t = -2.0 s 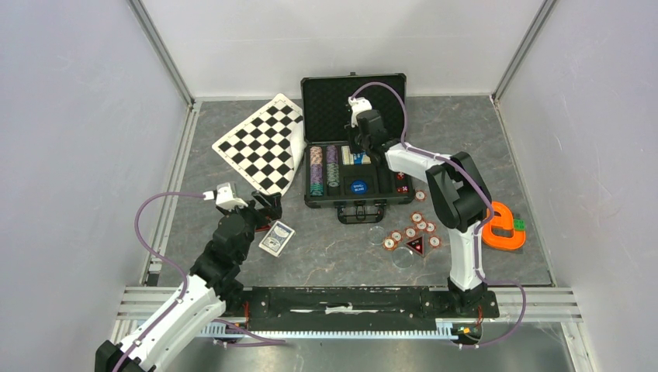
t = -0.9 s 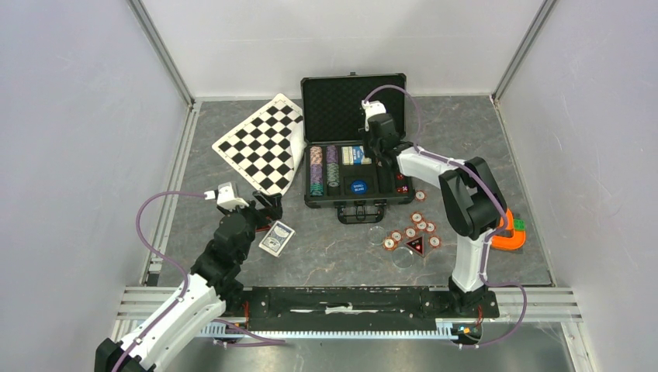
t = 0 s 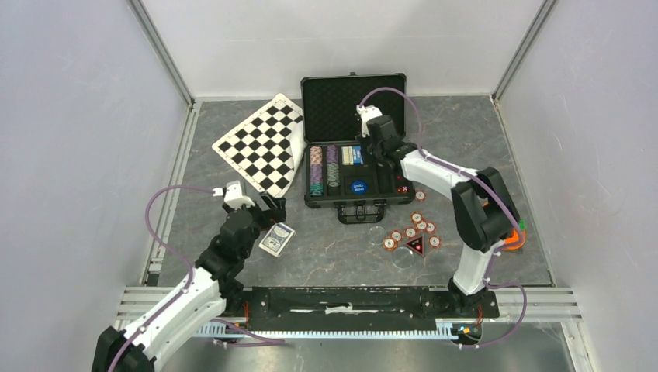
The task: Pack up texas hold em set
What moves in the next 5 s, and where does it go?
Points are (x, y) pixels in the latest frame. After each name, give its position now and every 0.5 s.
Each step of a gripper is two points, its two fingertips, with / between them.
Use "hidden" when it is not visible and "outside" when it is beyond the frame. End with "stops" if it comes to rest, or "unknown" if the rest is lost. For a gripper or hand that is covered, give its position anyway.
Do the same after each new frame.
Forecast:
deck of playing cards: (277, 238) (277, 238) (276, 239) (276, 241) (277, 242) (282, 237) (302, 206) (333, 184) (342, 184) (350, 184) (358, 185)
robot's left gripper: (259, 204)/(283, 198) (266, 207)/(293, 202) (264, 222)/(293, 222) (266, 229)/(294, 234) (270, 235)/(297, 240) (274, 235)/(294, 239) (297, 196)/(317, 199) (331, 173)/(348, 179) (356, 168)/(369, 178) (363, 176)/(370, 192) (363, 176)/(367, 194)
robot's right gripper: (364, 153)/(364, 153) (361, 191)/(382, 176) (367, 198)/(386, 179) (369, 204)/(387, 184) (369, 204)/(387, 183) (369, 205)/(386, 184) (369, 205)/(387, 186) (376, 201)/(398, 186) (391, 188)/(418, 176) (396, 187)/(424, 176) (395, 190)/(423, 179)

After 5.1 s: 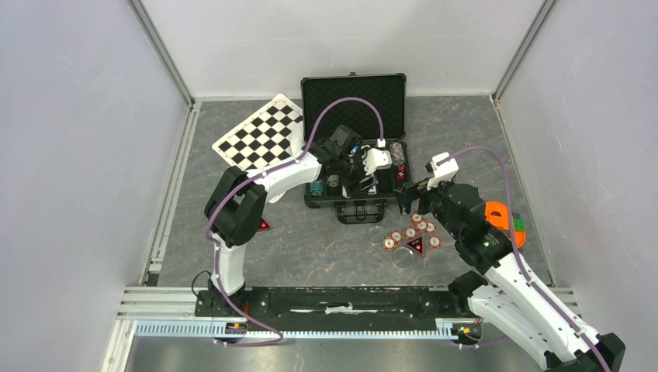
robot's left gripper: (363, 176)/(367, 194) (364, 173)/(368, 191) (362, 174)/(366, 191) (357, 171)/(362, 195) (355, 165)/(364, 188) (313, 176)/(336, 184) (287, 188)/(310, 188) stops
robot's right gripper: (395, 190)/(423, 179) (394, 191)/(422, 180) (393, 192)/(421, 181) (394, 192)/(421, 183) (394, 195)/(419, 189) (377, 185)/(391, 181) (370, 182)/(380, 180) (367, 183)/(373, 182) (365, 184)/(374, 182) (365, 172)/(370, 171) (367, 174)/(367, 174)

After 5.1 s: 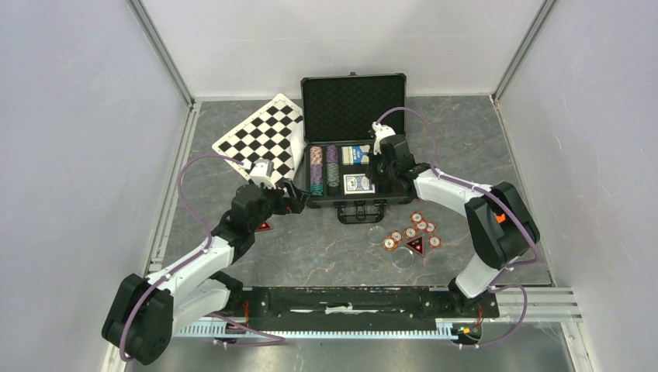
small clear plastic disc: (377, 235) (377, 235) (377, 235) (377, 235) (377, 235) hidden hidden hidden (370, 229) (364, 198) (357, 167)
robot's left gripper: (285, 191)/(308, 192) (284, 194)/(307, 194) (277, 196)/(301, 193) (268, 195)/(293, 190) (272, 200)/(297, 198) (274, 198)/(299, 196) stops
robot's right gripper: (367, 173)/(367, 173) (375, 174)/(377, 173) (394, 183)/(422, 174) (398, 203)/(425, 195) (380, 236)/(401, 222) (368, 247)/(387, 228) (368, 246)/(387, 228) (371, 244)/(384, 232) (367, 232)/(379, 222) (355, 172)/(370, 164) (348, 156)/(362, 149)

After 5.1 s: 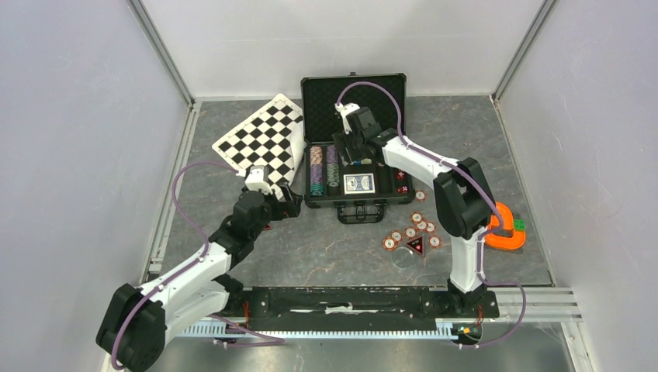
large clear plastic disc: (403, 258) (403, 258) (403, 258) hidden hidden hidden hidden (392, 238) (374, 207) (357, 177) (359, 182)
robot's left gripper: (276, 198)/(301, 196) (276, 197)/(300, 195) (263, 203)/(288, 198) (244, 210)/(270, 200) (239, 211)/(265, 200) (239, 212)/(265, 201) (240, 212)/(266, 200) (247, 211)/(273, 199) (250, 218)/(275, 206) (247, 226)/(272, 212) (245, 234)/(268, 218)
robot's right gripper: (346, 157)/(363, 148) (358, 171)/(382, 159) (389, 242)/(414, 231) (390, 263)/(418, 260) (391, 261)/(416, 259) (390, 257)/(413, 256) (392, 254)/(412, 255) (385, 239)/(405, 236) (354, 176)/(372, 172) (350, 175)/(376, 168) (352, 171)/(378, 162)

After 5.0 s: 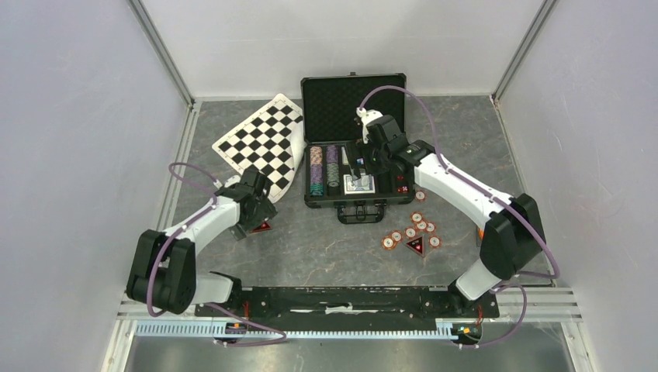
robot's left gripper: (245, 234)/(268, 218) (246, 231)/(265, 216) (247, 231)/(267, 215) (254, 226)/(271, 214) (248, 234)/(270, 218) (250, 238)/(270, 223) (254, 234)/(270, 222) (248, 236)/(269, 221) (232, 229)/(257, 215) (237, 227)/(261, 214) (239, 225)/(261, 214)
robot's right gripper: (352, 171)/(377, 162) (357, 176)/(383, 167) (358, 174)/(385, 165) (360, 175)/(386, 166) (363, 176)/(389, 168) (366, 178)/(391, 169) stops

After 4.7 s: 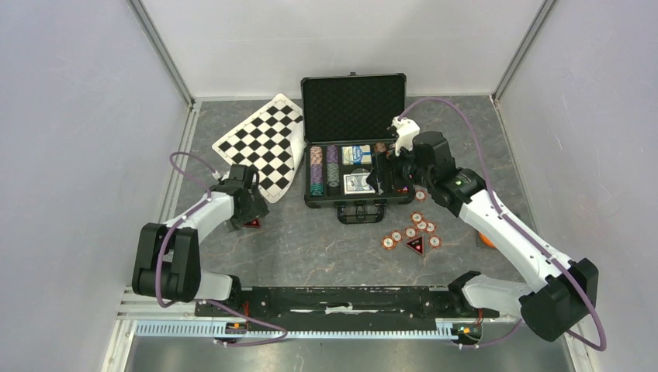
red and black triangular token: (252, 222) (252, 222) (252, 223) (257, 223) (258, 223) (258, 223) (260, 223) (268, 222) (300, 187) (343, 166) (352, 166)
robot's left gripper: (238, 227)/(261, 216) (239, 224)/(259, 214) (243, 222)/(257, 215) (245, 224)/(267, 213) (247, 229)/(270, 219) (249, 229)/(274, 219) (253, 228)/(272, 221) (260, 230)/(278, 225) (289, 186)/(309, 182) (334, 169)/(353, 167) (338, 166)/(364, 164)
robot's right gripper: (368, 179)/(392, 168) (367, 179)/(391, 168) (367, 180)/(390, 169) (367, 180)/(390, 169) (366, 181)/(389, 169) (365, 181)/(389, 169) (365, 181)/(388, 169) (365, 181)/(388, 169) (369, 178)/(393, 166) (383, 171)/(411, 162) (401, 198)/(429, 190)

